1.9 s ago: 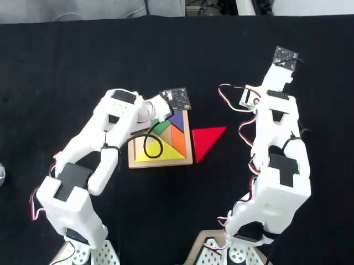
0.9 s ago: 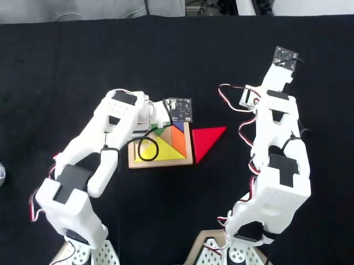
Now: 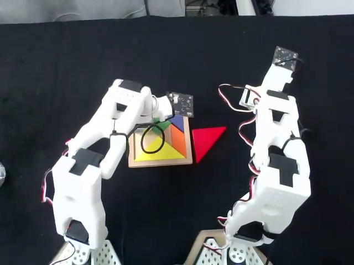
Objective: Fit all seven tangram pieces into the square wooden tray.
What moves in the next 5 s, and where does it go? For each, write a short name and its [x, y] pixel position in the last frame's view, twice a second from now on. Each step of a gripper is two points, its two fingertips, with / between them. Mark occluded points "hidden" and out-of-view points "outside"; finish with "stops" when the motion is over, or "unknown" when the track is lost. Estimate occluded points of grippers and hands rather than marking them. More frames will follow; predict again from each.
square wooden tray: [159, 137] [157, 138] [156, 137] [154, 135] [150, 132] [148, 131] stops
large yellow triangle: [159, 151] [159, 152] [157, 151] [154, 150] [150, 148] [148, 146] stops
green square: [159, 124] [157, 125] [155, 125] [153, 123] [150, 120] [148, 118] stops
purple triangle: [175, 119] [173, 119] [172, 118] [171, 117] [167, 115] [165, 113] stops
orange parallelogram: [178, 141] [177, 140] [175, 140] [173, 140] [169, 137] [167, 136] stops
small tan triangle: [167, 135] [166, 135] [164, 135] [162, 134] [158, 131] [156, 130] stops
left gripper: [139, 120]/[145, 130] [138, 119]/[144, 129] [136, 116]/[142, 126] [135, 111]/[141, 120] [134, 108]/[141, 116] [132, 108]/[145, 117] [126, 83]/[143, 90] [107, 69]/[128, 74] [81, 99]/[105, 101] [76, 117]/[100, 115] [76, 121]/[99, 118]
right gripper: [254, 112]/[262, 114] [253, 112]/[261, 114] [253, 112]/[260, 114] [253, 112]/[260, 114] [253, 112]/[260, 114] [253, 112]/[260, 114] [253, 112]/[260, 114] [252, 111]/[260, 114] [252, 111]/[259, 113] [252, 111]/[259, 113] [242, 109]/[250, 110]

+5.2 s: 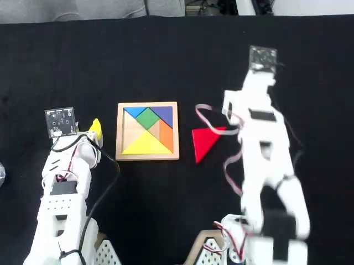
left gripper: [75, 121]/[97, 118] [73, 120]/[93, 116] [73, 121]/[93, 117] [77, 124]/[97, 120] [77, 126]/[97, 123] [70, 127]/[90, 124] [73, 127]/[93, 124] [80, 127]/[100, 124] [83, 128]/[103, 125] stops
right gripper: [235, 107]/[243, 108] [222, 104]/[230, 104] [213, 102]/[220, 101] [210, 100]/[216, 100] [210, 99]/[214, 100] [212, 99]/[217, 99] [217, 104]/[222, 104] [224, 110]/[230, 110] [229, 117]/[235, 115] [224, 129]/[232, 123] [214, 146]/[223, 135]

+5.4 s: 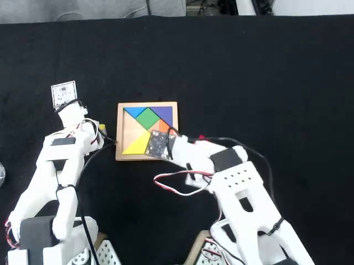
large red triangle: [208, 151] hidden hidden [213, 119] [214, 118] [214, 117] [214, 116] [214, 115] [214, 116] [213, 116] [209, 113]
right gripper: [206, 159]/[216, 144] [205, 151]/[216, 137] [204, 142]/[216, 131] [208, 128]/[222, 119] [209, 123]/[223, 113] [208, 122]/[222, 112] [208, 121]/[221, 110] [208, 120]/[221, 109] [207, 121]/[220, 109] [207, 121]/[219, 109] [202, 119]/[215, 106]

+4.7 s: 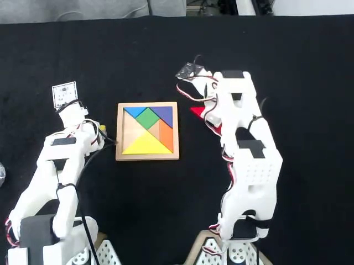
large red triangle: [213, 116] [207, 111] [201, 105] [177, 113] [147, 124] [133, 130] [133, 129] [133, 129] [133, 131] stops
left gripper: [84, 128]/[105, 125] [84, 128]/[105, 125] [84, 128]/[105, 125] [75, 129]/[94, 124] [63, 130]/[80, 122] [59, 131]/[75, 121] [59, 131]/[75, 121] [58, 131]/[74, 121] [56, 130]/[71, 121] [54, 130]/[69, 120] [53, 129]/[69, 119]
right gripper: [207, 121]/[219, 109] [199, 117]/[212, 104] [191, 112]/[205, 99] [167, 118]/[183, 109] [139, 127]/[157, 123] [124, 131]/[144, 129] [124, 132]/[143, 128] [124, 132]/[143, 127] [123, 136]/[142, 129] [122, 139]/[141, 130] [128, 131]/[146, 123]

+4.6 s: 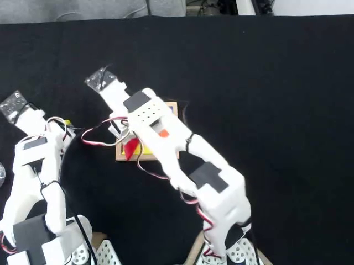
square wooden tray: [147, 131] [147, 131] [147, 131] [147, 131] [147, 131] [149, 131] [157, 130] [160, 130] [160, 130] [159, 130] [152, 131]
large red triangle: [132, 134] [132, 133] [131, 131] [131, 130] [131, 130] [133, 130] [140, 131] [143, 131] [143, 131] [142, 131] [136, 129]
small blue triangle: hidden hidden hidden [135, 111] [135, 111] [136, 111] [142, 111] [145, 112] [145, 112] [144, 112] [141, 110]
large yellow triangle: [147, 146] [147, 146] [147, 146] [147, 146] [147, 146] [149, 146] [158, 145] [161, 145] [161, 145] [160, 145] [151, 145]
green square: hidden hidden hidden [148, 118] [148, 118] [149, 118] [156, 117] [158, 117] [158, 117] [157, 117] [153, 118]
purple triangle: [165, 113] [165, 113] [165, 113] [165, 113] [165, 113] [166, 113] [172, 111] [174, 110] [174, 111] [174, 112] [171, 114]
orange parallelogram: [166, 136] [166, 136] [166, 136] [166, 136] [166, 136] [168, 135] [176, 133] [179, 132] [179, 132] [177, 133] [170, 136]
small tan triangle: hidden hidden hidden [155, 130] [155, 130] [157, 129] [164, 128] [167, 128] [167, 128] [166, 128] [160, 130]
left gripper: [53, 130]/[69, 120] [53, 129]/[69, 119] [53, 129]/[69, 119] [62, 129]/[76, 121] [84, 131]/[95, 127] [104, 132]/[112, 132] [115, 132]/[123, 132] [102, 131]/[110, 130] [91, 131]/[98, 130] stops
right gripper: [122, 140]/[141, 130] [129, 129]/[147, 121] [135, 119]/[154, 111] [153, 115]/[170, 109] [186, 121]/[199, 118] [214, 126]/[223, 125] [219, 125]/[229, 125] [212, 129]/[220, 127] [197, 133]/[205, 131] [189, 135]/[197, 132] [212, 129]/[219, 128]

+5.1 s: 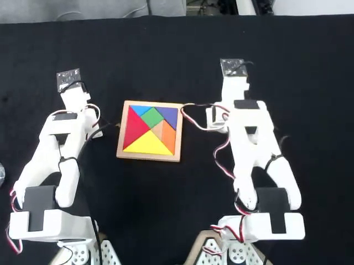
left gripper: [90, 131]/[97, 130] [111, 138]/[118, 139] [117, 139]/[123, 140] [82, 118]/[88, 118] [47, 97]/[53, 96] [13, 76]/[18, 75] [4, 184]/[5, 184] outside outside outside [74, 123]/[101, 121]
right gripper: [217, 128]/[225, 126] [216, 127]/[224, 126] [216, 127]/[224, 126] [236, 114]/[244, 113] [255, 102]/[263, 100] [274, 89]/[283, 88] [300, 154]/[308, 153] [302, 187]/[309, 186] [282, 177]/[289, 176] [259, 151]/[265, 150] [241, 130]/[247, 129]

